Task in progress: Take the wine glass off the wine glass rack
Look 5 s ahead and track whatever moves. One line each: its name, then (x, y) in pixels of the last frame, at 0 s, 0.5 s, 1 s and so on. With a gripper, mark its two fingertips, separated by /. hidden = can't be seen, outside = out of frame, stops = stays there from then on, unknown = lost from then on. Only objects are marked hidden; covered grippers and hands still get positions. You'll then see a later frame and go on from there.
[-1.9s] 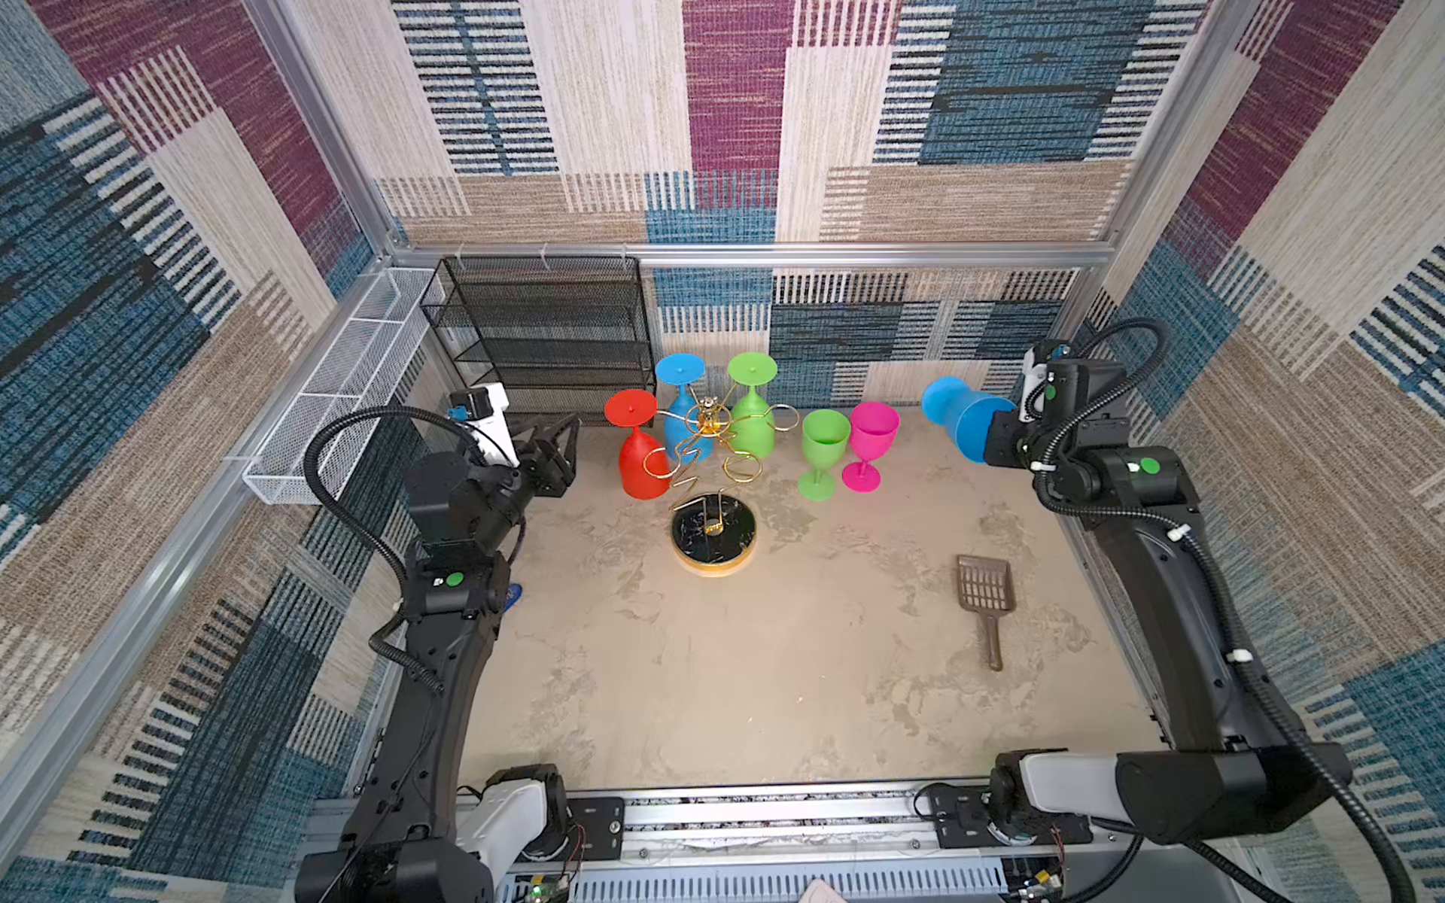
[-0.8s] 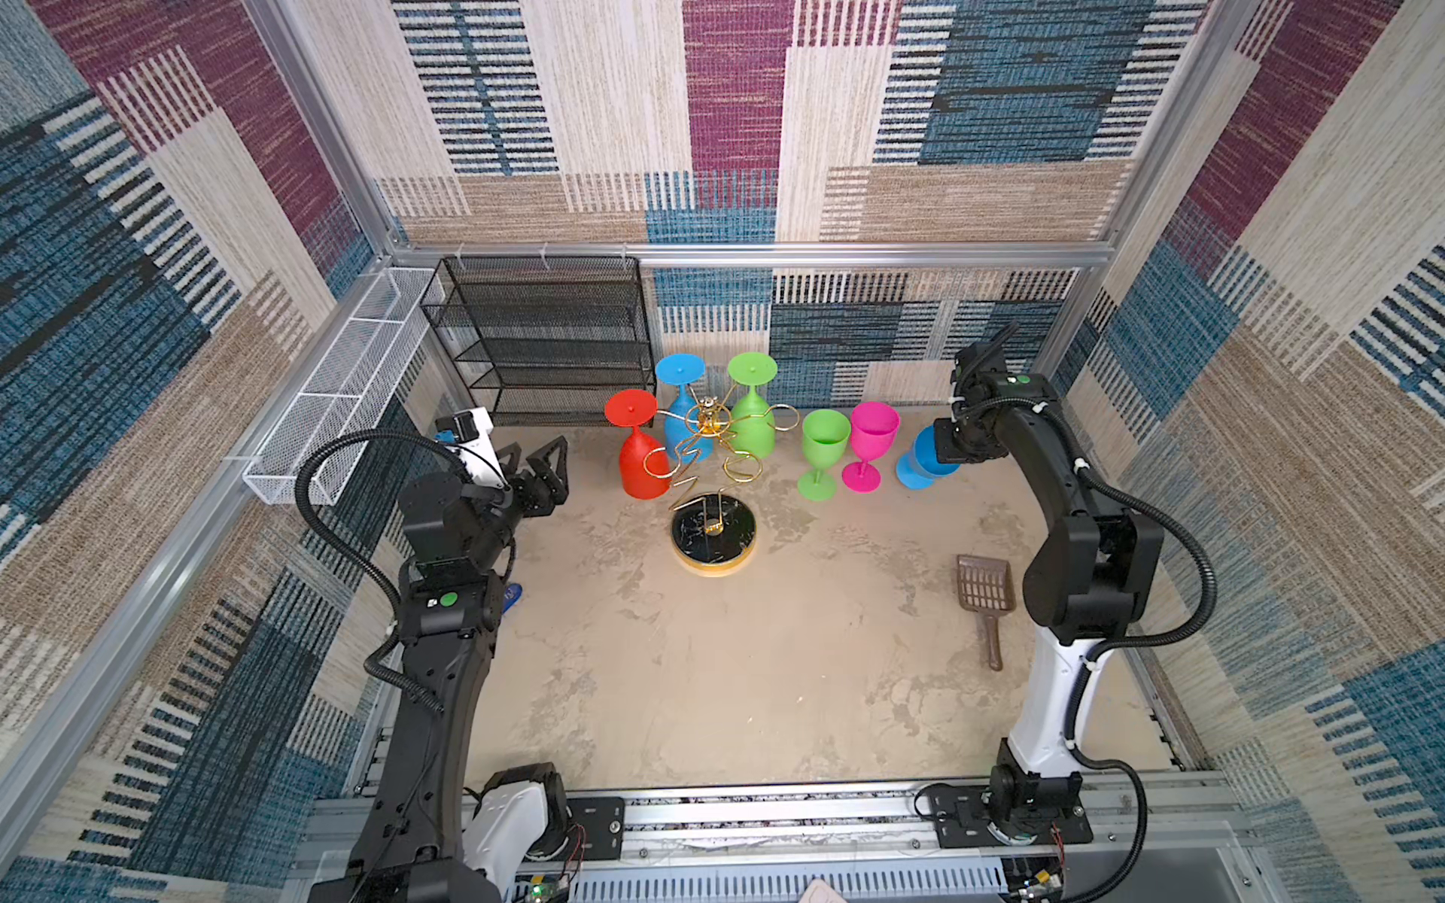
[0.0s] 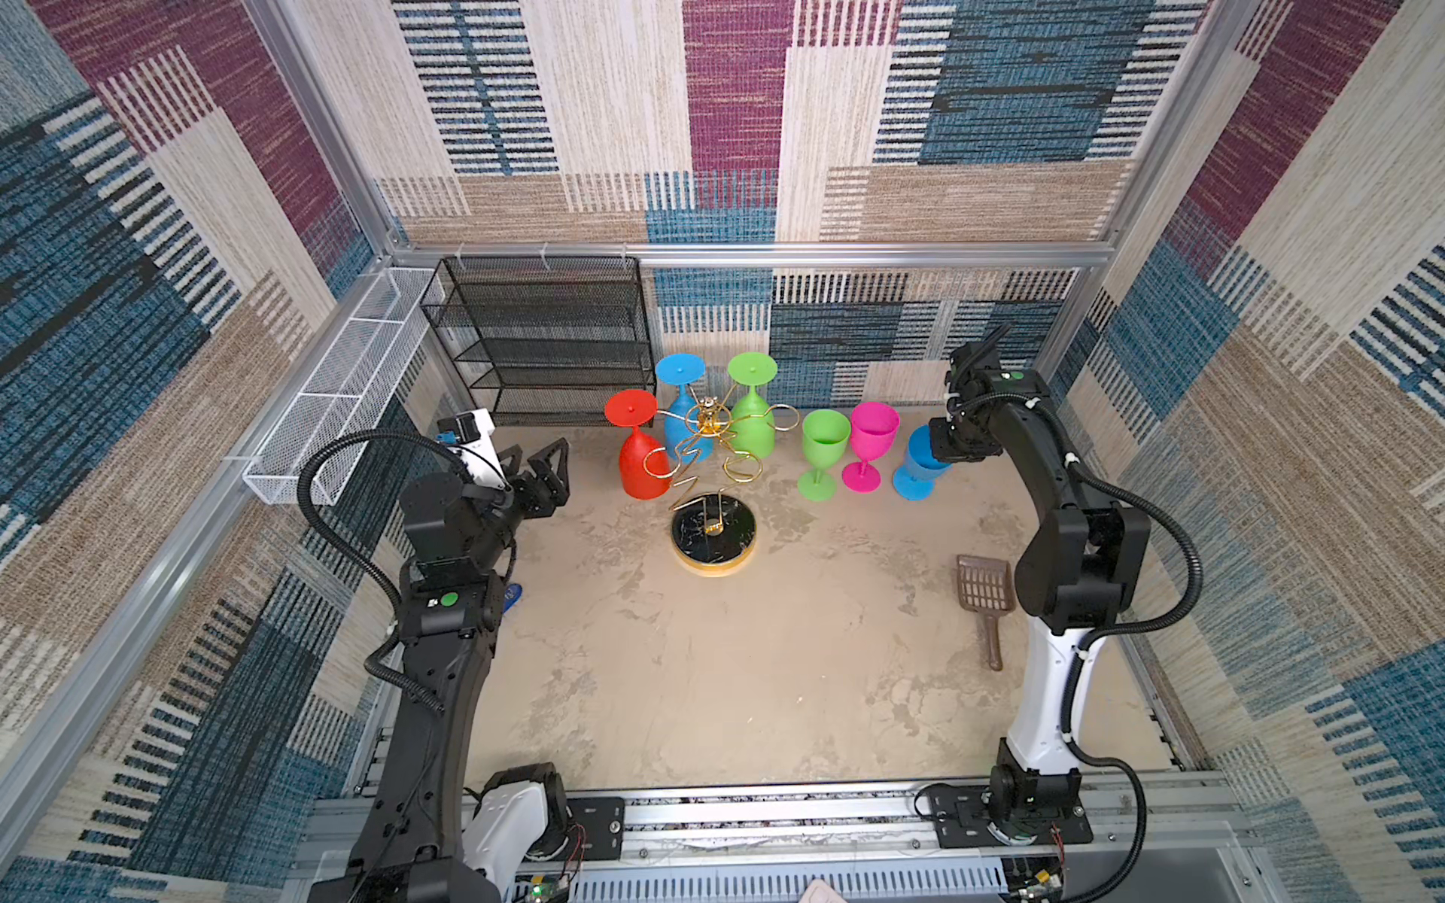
robot's left gripper: (519, 449)/(564, 443) (519, 451)/(563, 444) (531, 448)/(565, 435) (574, 441)/(585, 423) (598, 424)/(607, 407) (612, 413)/(619, 401) (614, 411)/(617, 406) (615, 404)/(616, 403) stops
robot's right gripper: (948, 456)/(959, 455) (937, 428)/(967, 427) (938, 405)/(980, 408) (913, 428)/(957, 424) (904, 444)/(942, 439) (903, 449)/(940, 444) (900, 452)/(936, 447) stops

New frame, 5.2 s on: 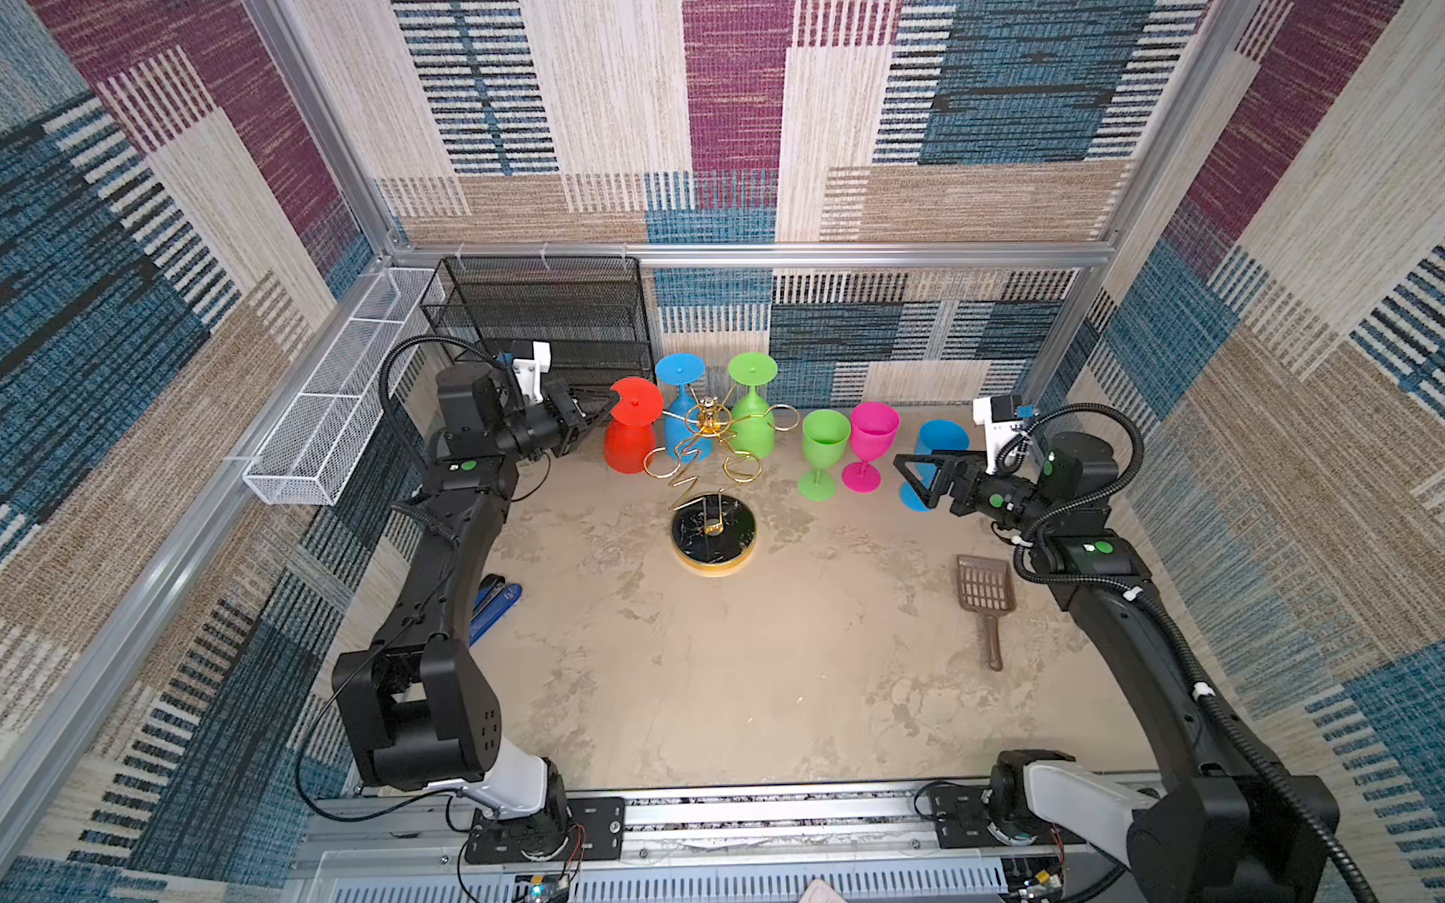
red wine glass: (632, 427) (648, 431) (653, 424) (648, 420) (609, 408) (587, 377) (612, 357) (687, 381) (716, 385) (734, 384) (753, 384)
robot's left gripper: (618, 397)/(619, 396) (638, 400)/(638, 399) (642, 393)/(642, 392) (638, 389)/(639, 388) (597, 381)/(598, 380) (559, 353)/(560, 352) (572, 335)/(572, 334) (653, 353)/(653, 352) (679, 357)/(679, 356) stops
robot's right gripper: (897, 459)/(931, 455) (897, 458)/(930, 456) (897, 458)/(930, 456) (897, 459)/(930, 457) (897, 459)/(930, 456) (898, 441)/(934, 428) (806, 439)/(841, 390) (742, 439)/(775, 375) (713, 425)/(746, 365) (705, 416)/(736, 365) (713, 405)/(735, 372)

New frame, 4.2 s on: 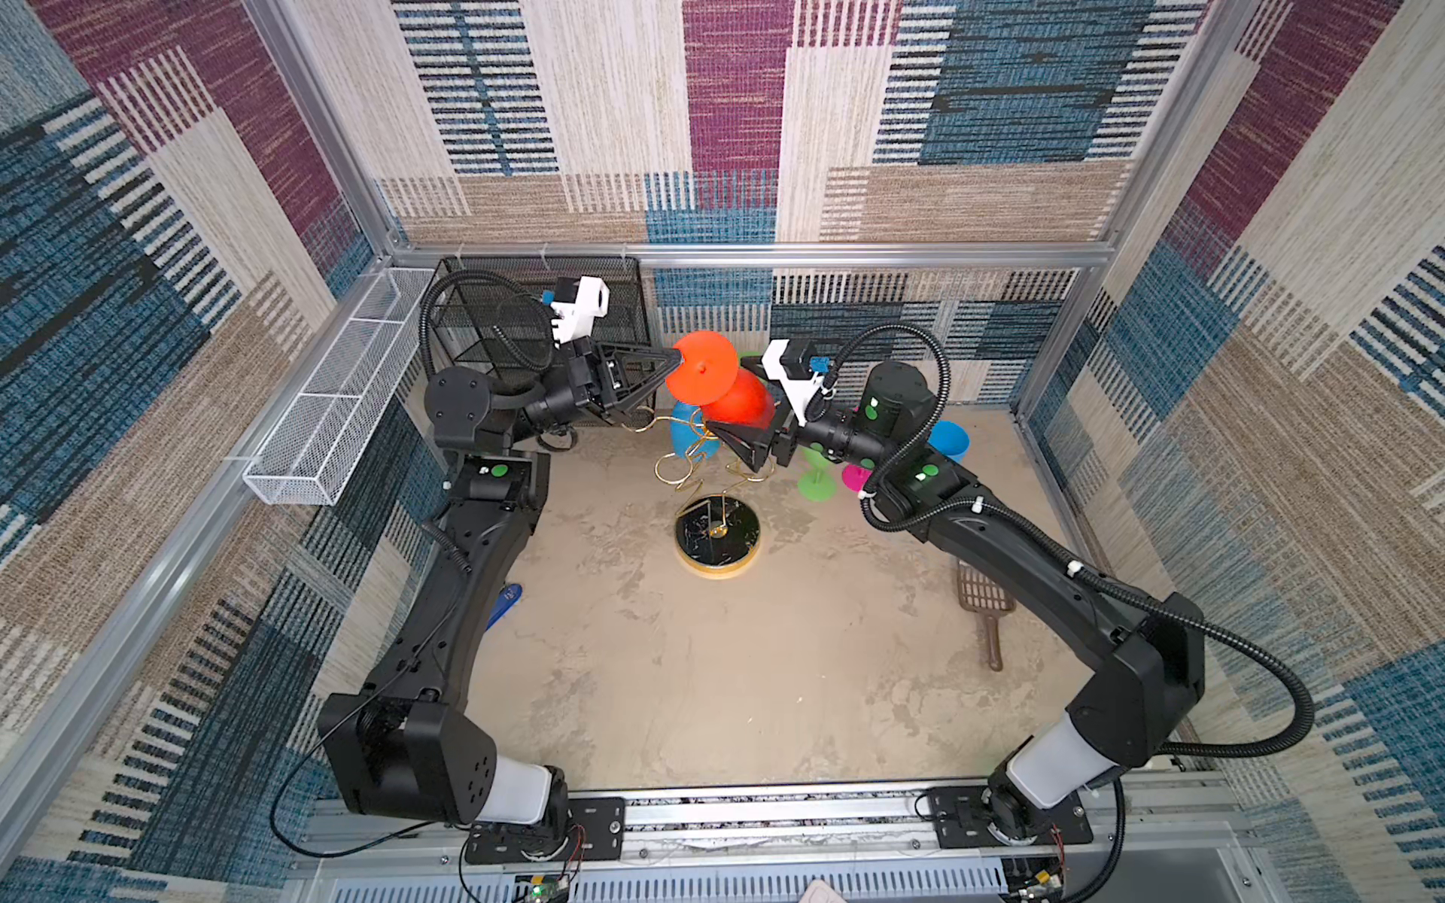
red wine glass: (722, 384) (742, 384) (761, 384) (776, 389) (775, 417) (774, 445) stops
robot's left gripper: (680, 358)/(680, 357) (680, 354)/(679, 353) (683, 358)/(679, 351) (677, 350)/(683, 353) (697, 369)/(709, 390) (709, 380)/(720, 405) (714, 381)/(725, 406) (721, 377)/(731, 400) (729, 382)/(733, 391) (728, 384)/(729, 387) (715, 375)/(717, 378)
robot's right gripper: (707, 422)/(741, 363) (705, 413)/(732, 367) (722, 403)/(747, 367) (767, 429)/(800, 403) (781, 466)/(814, 443) (761, 473)/(790, 452) (750, 470)/(777, 448) (750, 471)/(776, 449) (750, 473)/(775, 452) (749, 473)/(780, 447) (785, 452)/(821, 419)

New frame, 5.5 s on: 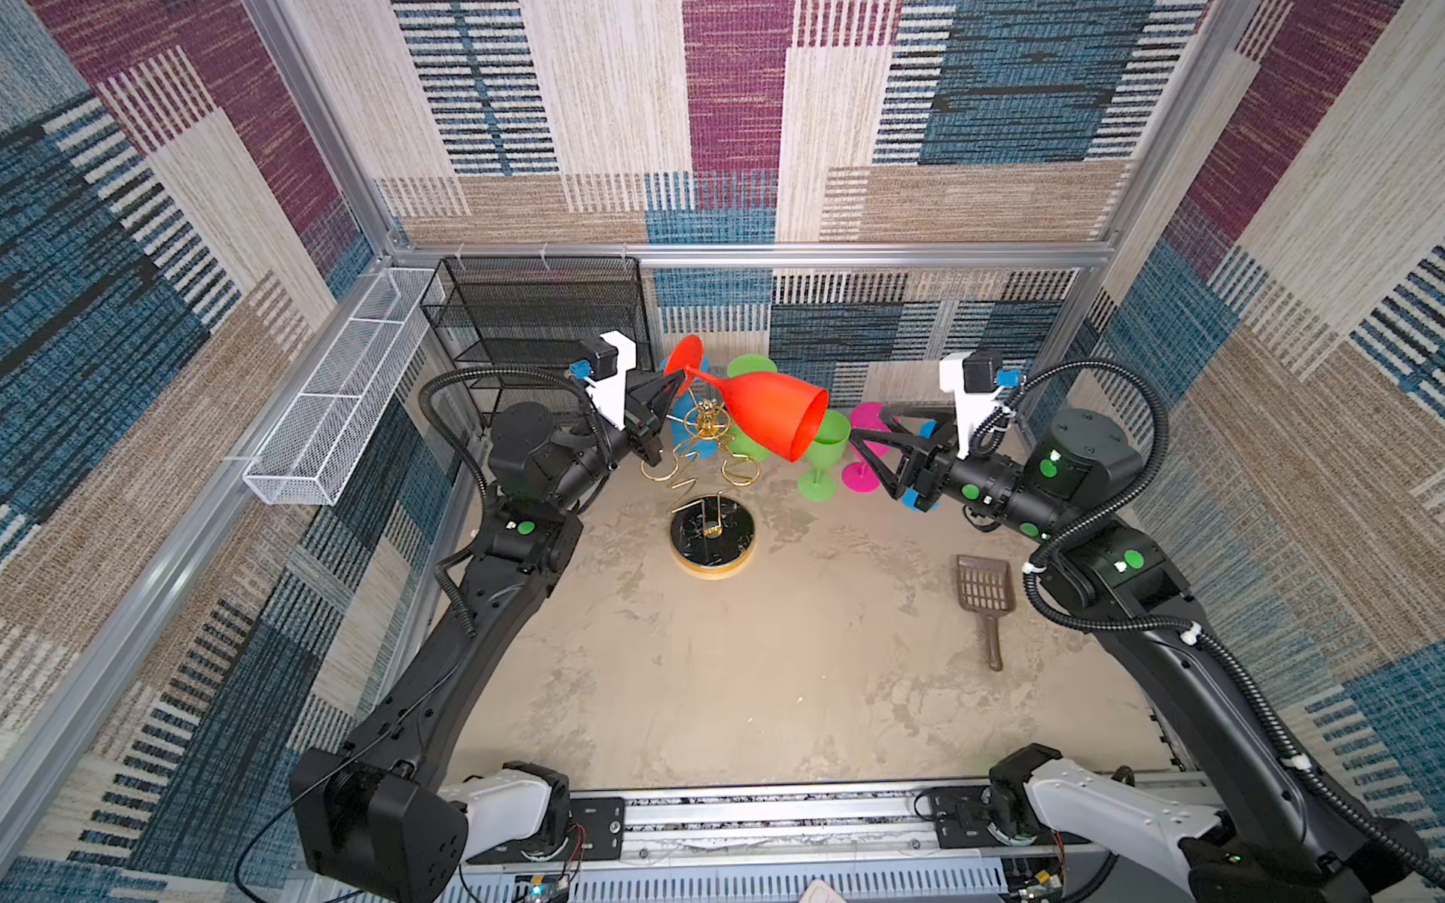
red wine glass: (756, 404) (757, 407) (761, 413) (779, 402) (886, 403) (915, 452) (885, 512) (854, 517) stops
robot's left gripper: (680, 371)/(682, 373) (683, 381)/(685, 382) (687, 387)/(689, 388) (671, 385)/(691, 396) (602, 389)/(641, 402) (545, 420)/(591, 423) (534, 434)/(580, 433) (533, 440)/(579, 440) stops
robot's right gripper: (852, 433)/(879, 413) (820, 431)/(839, 417) (797, 417)/(804, 412) (822, 402)/(824, 401) (952, 390)/(955, 389) (958, 464)/(961, 464) (917, 510)/(920, 509) (880, 511)/(882, 510) (868, 504)/(873, 502) (856, 479)/(879, 474) (837, 411)/(867, 409)

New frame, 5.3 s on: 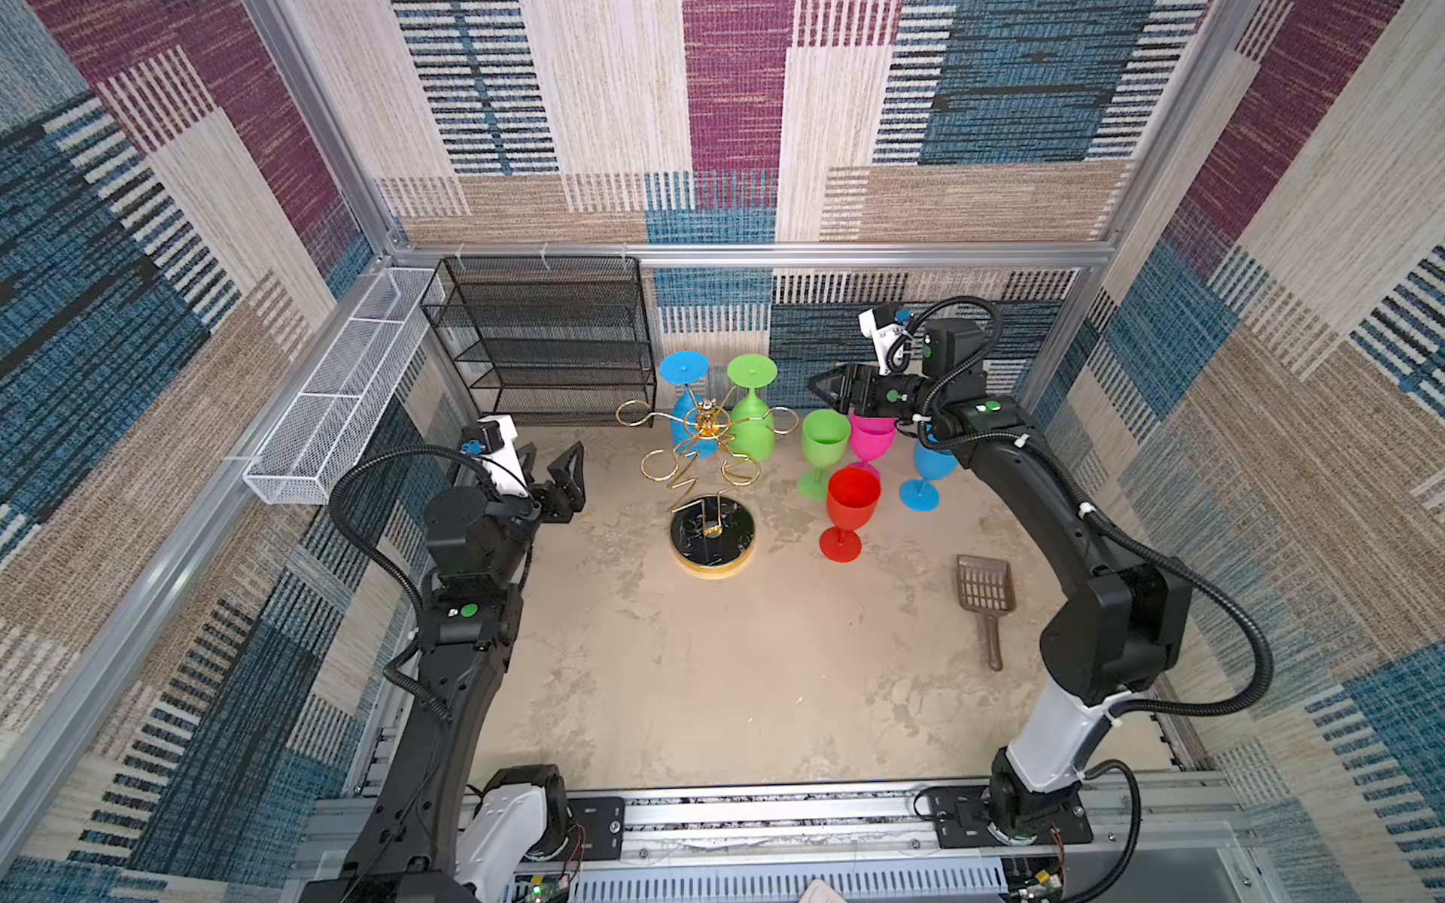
green wine glass: (752, 409) (752, 409) (752, 409) (745, 406) (753, 396) (758, 387) (753, 384) (745, 398) (753, 402) (775, 393) (813, 363)
robot's left gripper: (535, 446)/(580, 446) (542, 442)/(586, 444) (542, 442)/(586, 444) (541, 442)/(585, 444) (541, 442)/(585, 444) (542, 442)/(586, 445) (542, 442)/(586, 445) (541, 442)/(586, 445) (541, 441)/(585, 445) (541, 442)/(585, 445) (568, 424)/(605, 435)
robot's right gripper: (808, 382)/(831, 385) (778, 366)/(794, 371) (759, 365)/(768, 369) (761, 364)/(764, 365) (762, 358)/(763, 359) (762, 356)/(763, 357) (760, 353)/(761, 354) (749, 362)/(750, 363) (753, 375)/(754, 376) (780, 367)/(780, 368) (818, 340)/(819, 340)

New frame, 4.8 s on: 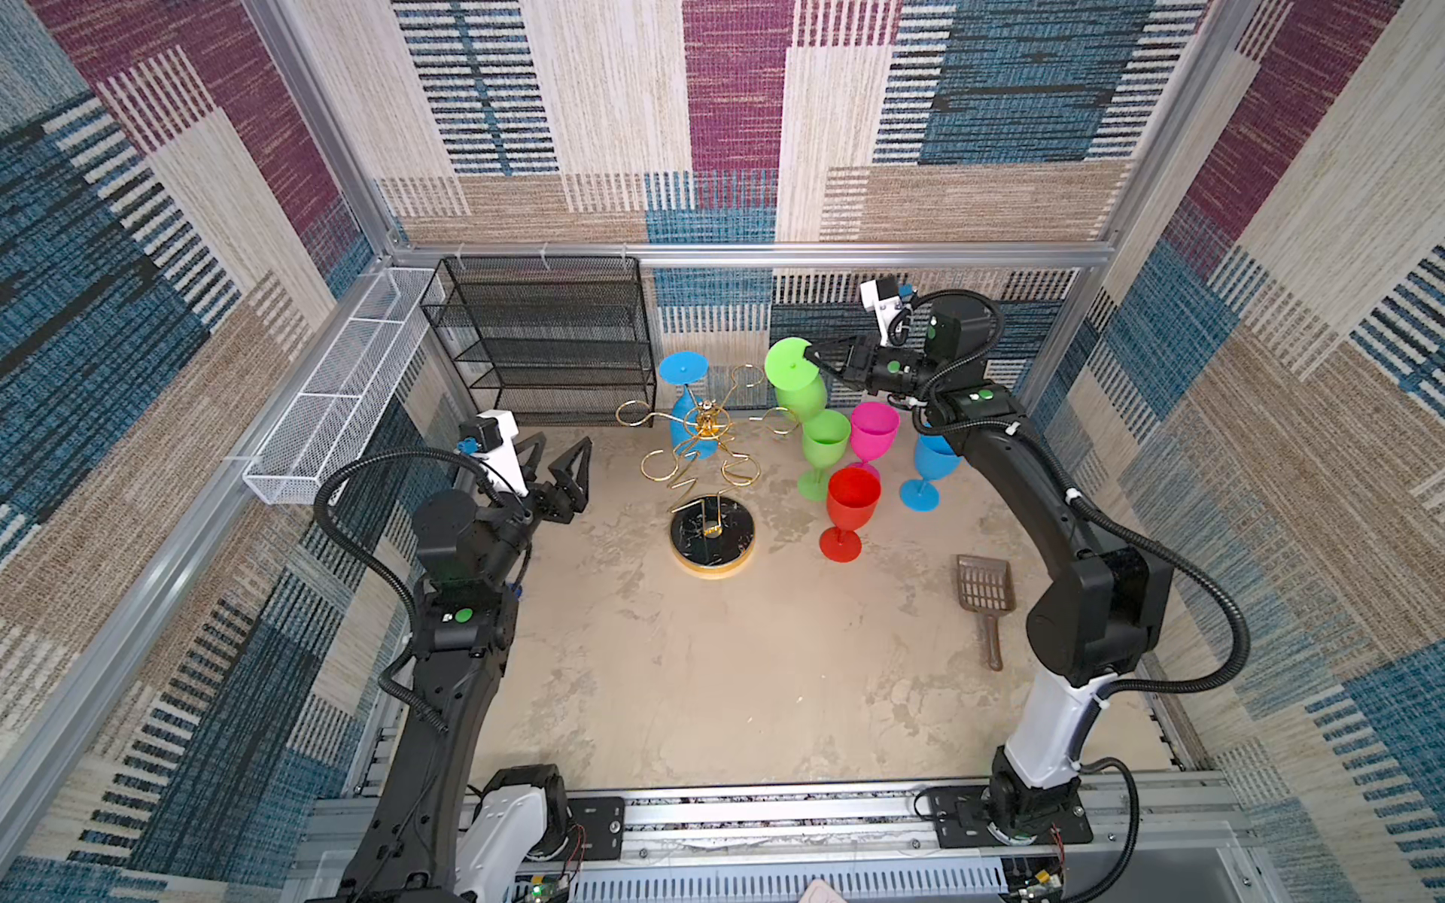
green wine glass: (797, 379) (821, 353) (811, 354) (792, 373) (779, 376) (769, 382) (762, 385) (757, 390) (752, 400) stops
robot's left gripper: (544, 436)/(588, 441) (615, 409)/(639, 425) (706, 399)/(718, 420) (737, 387)/(745, 406) (756, 387)/(760, 400) (761, 393)/(762, 398) (759, 396)/(759, 397) (744, 389)/(745, 389) (739, 403)/(740, 403) stops
robot's right gripper: (804, 352)/(805, 353) (845, 331)/(846, 331) (821, 353)/(822, 352) (800, 376)/(801, 375) (789, 380)/(790, 378) (780, 383)/(782, 382) (787, 391)/(804, 365) (815, 433)/(862, 378) (754, 451)/(791, 388) (725, 436)/(762, 373) (716, 431)/(750, 375)

